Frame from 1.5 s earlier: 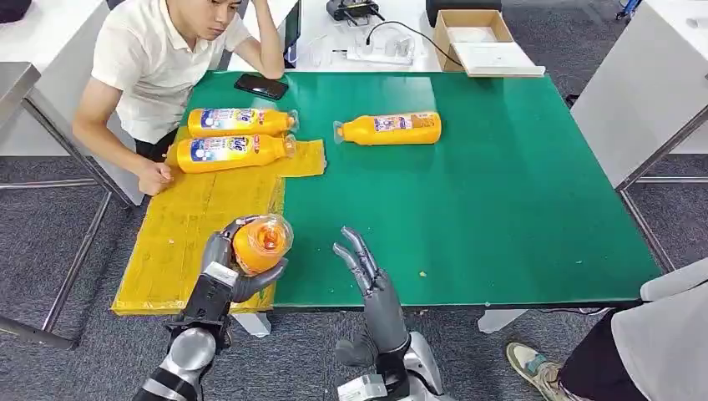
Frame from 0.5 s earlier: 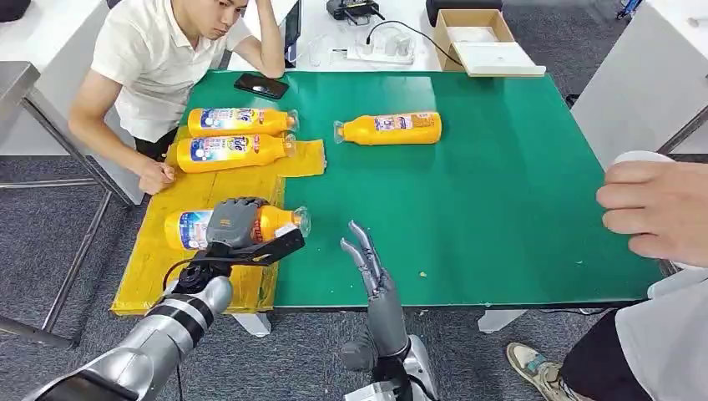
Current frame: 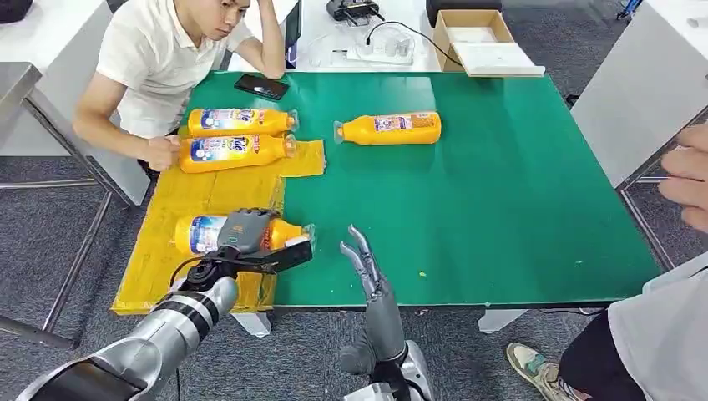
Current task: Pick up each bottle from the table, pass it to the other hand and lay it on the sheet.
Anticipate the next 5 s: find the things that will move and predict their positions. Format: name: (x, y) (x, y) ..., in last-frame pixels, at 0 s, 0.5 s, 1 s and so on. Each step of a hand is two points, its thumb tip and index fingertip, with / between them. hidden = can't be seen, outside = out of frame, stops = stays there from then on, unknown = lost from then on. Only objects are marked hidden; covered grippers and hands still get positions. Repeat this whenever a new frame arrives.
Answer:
orange detergent bottle: (241, 235) (251, 236) (261, 237) (262, 239) (249, 236) (237, 213) (231, 179) stops
orange detergent bottle: (391, 128) (398, 149) (406, 169) (407, 208) (400, 248) (397, 246) (396, 248) (398, 242) (398, 240) (400, 235) (393, 236)
white cup with dark end: hidden hidden hidden hidden hidden (699, 51) (686, 55) (672, 69) (673, 77) (689, 61) (698, 51)
left robot hand: (271, 250)/(274, 212) (288, 249)/(274, 196) (306, 249)/(274, 180) (301, 258)/(263, 188) (273, 278)/(234, 219) (267, 285)/(216, 225) (270, 285)/(220, 224) (284, 285)/(242, 225) (294, 288)/(262, 233) stops
right robot hand: (343, 357)/(341, 245) (354, 350)/(357, 240) (366, 344)/(373, 235) (362, 334)/(392, 234) (373, 308)/(414, 234) (416, 281)/(431, 226) (424, 276)/(441, 222) (426, 270)/(451, 215) (428, 268)/(452, 215) (430, 263)/(451, 218) (429, 265)/(442, 224)
human hand (white-shirted man) on the left: (179, 145)/(176, 157) (252, 161)/(251, 174) (325, 178)/(326, 191) (359, 207)/(362, 221) (325, 234)/(331, 249) (286, 209)/(292, 229) (248, 181)/(249, 207) (179, 241)/(175, 263) stops
bystander's human hand: (702, 130)/(678, 137) outside outside outside outside (692, 62)/(670, 46) (673, 66)/(655, 51) (657, 80)/(648, 57) (661, 86)/(651, 64) (683, 66)/(661, 54) (697, 54)/(667, 49)

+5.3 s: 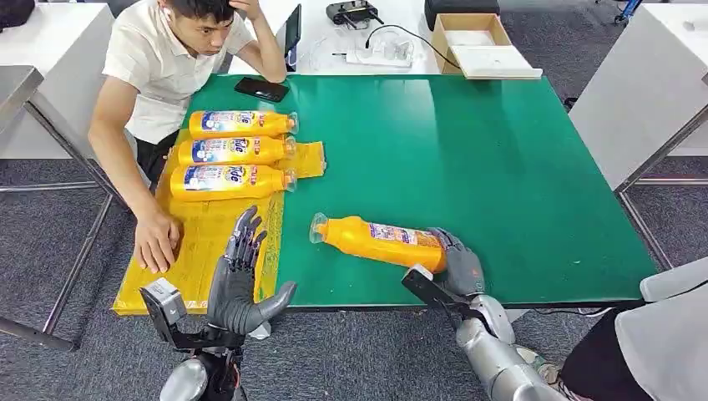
orange detergent bottle: (382, 243) (381, 218) (395, 197) (363, 214) (331, 231) (299, 248) (294, 251) (288, 253) (279, 252) (262, 257) (251, 260)
left robot hand: (294, 284)/(265, 231) (283, 276)/(253, 228) (279, 267)/(250, 227) (295, 274)/(262, 230) (312, 281)/(274, 233) (329, 288)/(285, 236) (322, 283)/(300, 230) (316, 278)/(310, 226) (313, 276)/(296, 226) (288, 282)/(265, 229) (263, 288)/(247, 230)
right robot hand: (425, 273)/(430, 229) (413, 259)/(434, 213) (417, 240)/(449, 194) (390, 256)/(418, 205) (363, 271)/(386, 215) (336, 286)/(355, 226) (330, 291)/(349, 232) (322, 297)/(342, 237) (309, 316)/(336, 243) (335, 335)/(360, 256) (379, 321)/(401, 249)

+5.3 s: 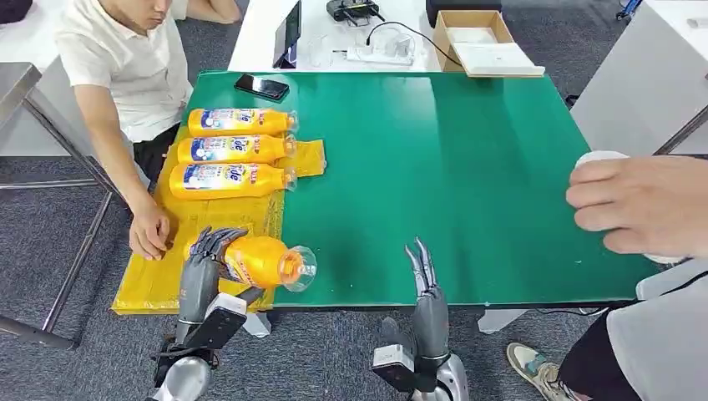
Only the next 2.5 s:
orange detergent bottle: (251, 260) (246, 251) (243, 241) (248, 232) (260, 234) (260, 234)
white cup with dark end: (628, 207) (630, 186) (641, 158) (681, 116) hidden hidden
left robot hand: (263, 288)/(247, 230) (256, 273)/(250, 225) (252, 259)/(254, 218) (267, 250)/(268, 207) (297, 258)/(285, 194) (281, 241)/(242, 175)
right robot hand: (386, 320)/(406, 246) (399, 307)/(422, 235) (407, 296)/(431, 226) (395, 291)/(417, 226) (393, 294)/(413, 230) (399, 299)/(420, 236)
human hand (white-shirted man) on the left: (167, 237)/(166, 250) (163, 237)/(162, 251) (160, 237)/(158, 251) (161, 236)/(159, 251) (157, 233)/(156, 246) (140, 212)/(137, 220)
bystander's human hand: (614, 163)/(571, 176) (612, 145)/(572, 160) (622, 123)/(584, 137) (668, 93)/(629, 99) outside outside

